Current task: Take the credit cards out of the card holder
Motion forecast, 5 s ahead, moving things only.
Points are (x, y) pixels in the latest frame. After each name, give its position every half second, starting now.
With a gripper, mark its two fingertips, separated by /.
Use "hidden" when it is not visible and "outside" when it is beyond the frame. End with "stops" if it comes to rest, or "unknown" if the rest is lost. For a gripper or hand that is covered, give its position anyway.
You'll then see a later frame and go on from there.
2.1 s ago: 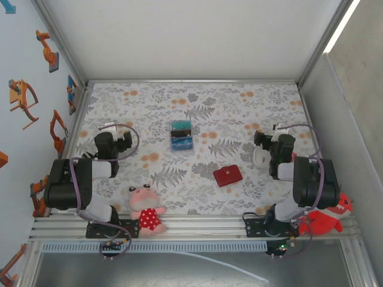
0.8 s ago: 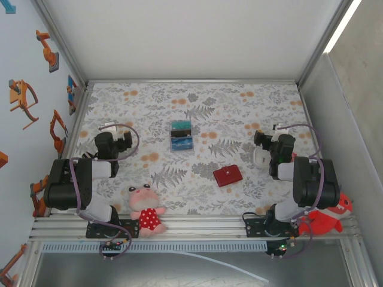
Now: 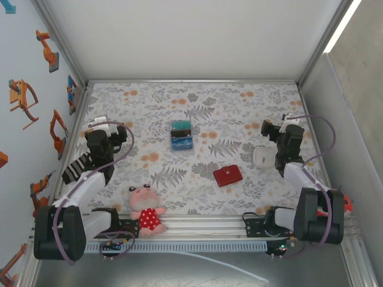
red card holder: (227, 175) (227, 175) (227, 175) (227, 175) (227, 175) (221, 172) (219, 171) (218, 171) (217, 170) (215, 164) (211, 157)
robot's left gripper: (96, 129)/(117, 124) (95, 134)/(116, 126) (101, 140)/(120, 131) (107, 139)/(126, 130) (108, 136)/(126, 128) (109, 137)/(127, 128) (110, 135)/(128, 127) (110, 132)/(128, 124) (111, 133)/(129, 124) (111, 127)/(129, 118) (130, 127)/(147, 121)
robot's right gripper: (270, 121)/(291, 126) (259, 127)/(282, 134) (243, 148)/(264, 157) (230, 168)/(248, 180) (222, 168)/(239, 181) (214, 161)/(231, 171) (211, 163)/(231, 168) (208, 172)/(228, 175) (209, 175)/(224, 175) (211, 172)/(223, 170) (207, 164)/(218, 161)

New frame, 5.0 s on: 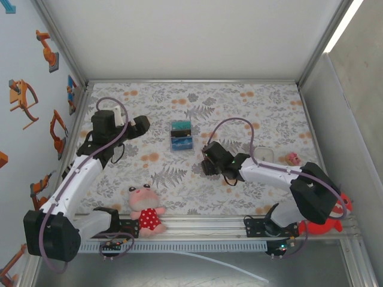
red card holder: (211, 158) (202, 148) (200, 148) (199, 146) (195, 143) (191, 138) (186, 133) (175, 126) (168, 118) (172, 112) (176, 112)
robot's left gripper: (128, 127)/(146, 120) (164, 130)/(180, 130) (180, 137)/(193, 136) (188, 139)/(196, 137) (190, 139)/(197, 137) (193, 140)/(195, 139) (180, 129)/(181, 129) (162, 124)/(164, 124) (157, 116)/(158, 116) (162, 112)/(163, 111) (166, 109)/(167, 109)
robot's right gripper: (207, 165)/(218, 161) (199, 156)/(209, 150) (196, 155)/(206, 149) (195, 155)/(204, 148) (194, 153)/(204, 146) (192, 152)/(206, 143) (192, 142)/(212, 135) (196, 128)/(212, 130) (182, 124)/(192, 126) (177, 118)/(182, 118) (180, 116)/(181, 116)

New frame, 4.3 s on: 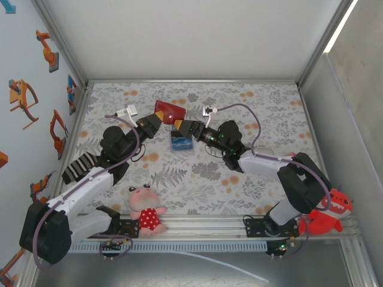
red card holder: (170, 112) (174, 112) (179, 112) (182, 116) (183, 128) (185, 140) (186, 147) (187, 149) (188, 147) (182, 137) (177, 128)
robot's left gripper: (160, 113)/(162, 113) (164, 110)/(165, 110) (167, 110)/(168, 110) (164, 112)/(172, 111) (153, 113)/(168, 119) (166, 127)/(176, 137) (177, 141)/(181, 149) (180, 152)/(181, 157) (181, 151)/(182, 153) (175, 141)/(176, 142) (171, 132)/(173, 133)
robot's right gripper: (177, 121)/(183, 122) (179, 117)/(181, 116) (182, 117)/(183, 116) (191, 121)/(192, 120) (193, 125)/(195, 124) (193, 141)/(195, 140) (193, 150)/(194, 148) (195, 153)/(196, 151) (196, 149)/(198, 144) (201, 130)/(211, 123) (203, 123)/(218, 120)

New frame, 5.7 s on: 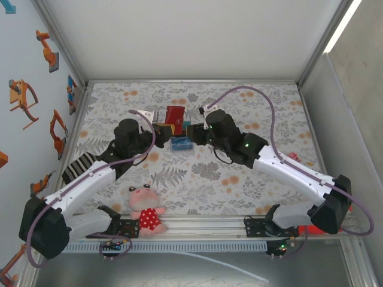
robot's right gripper: (190, 128)/(198, 126) (184, 125)/(190, 124) (179, 122)/(186, 122) (178, 120)/(185, 120) (180, 120)/(184, 120) (181, 120)/(183, 120) (182, 120)/(183, 120) (179, 121)/(185, 121) (179, 122)/(184, 122) (183, 123)/(184, 123) (193, 125)/(193, 125)

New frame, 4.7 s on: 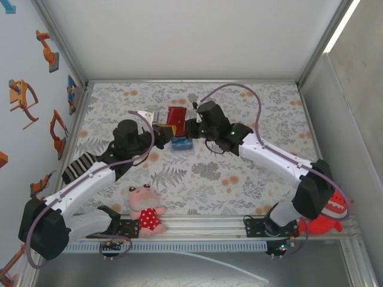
red card holder: (176, 121) (179, 122) (184, 125) (189, 128) (190, 126) (184, 120) (176, 112) (170, 106) (173, 107) stops
robot's left gripper: (173, 126)/(174, 127) (174, 127)/(175, 127) (181, 130)/(182, 131) (186, 135)/(187, 135) (187, 131)/(187, 132) (181, 126)/(182, 127) (173, 119)/(174, 120) (169, 113)/(169, 113) (172, 114)/(172, 114) stops
robot's right gripper: (187, 125)/(187, 125) (199, 122)/(199, 122) (207, 125)/(209, 125) (212, 119)/(218, 120) (209, 121)/(219, 122) (204, 124)/(219, 124) (200, 128)/(216, 126) (196, 129)/(208, 125) (187, 125)/(195, 120) (186, 115)/(189, 113) (187, 113)/(189, 111)

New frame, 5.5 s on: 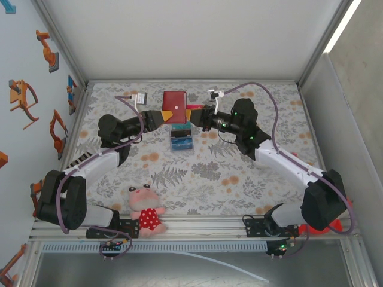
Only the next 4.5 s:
red card holder: (174, 107) (176, 110) (179, 112) (180, 110) (178, 117) (184, 126) (190, 136) (195, 144) stops
robot's left gripper: (173, 115)/(173, 115) (176, 118)/(175, 118) (177, 119)/(177, 119) (179, 118)/(179, 118) (184, 129)/(186, 130) (187, 133)/(194, 136) (186, 137)/(198, 139) (183, 142)/(196, 144) (184, 145)/(197, 148) (187, 144)/(200, 147)
robot's right gripper: (185, 112)/(187, 111) (189, 116)/(190, 115) (187, 118)/(190, 116) (187, 116)/(188, 115) (187, 121)/(187, 121) (193, 132)/(194, 132) (199, 140)/(199, 140) (204, 149)/(204, 149) stops

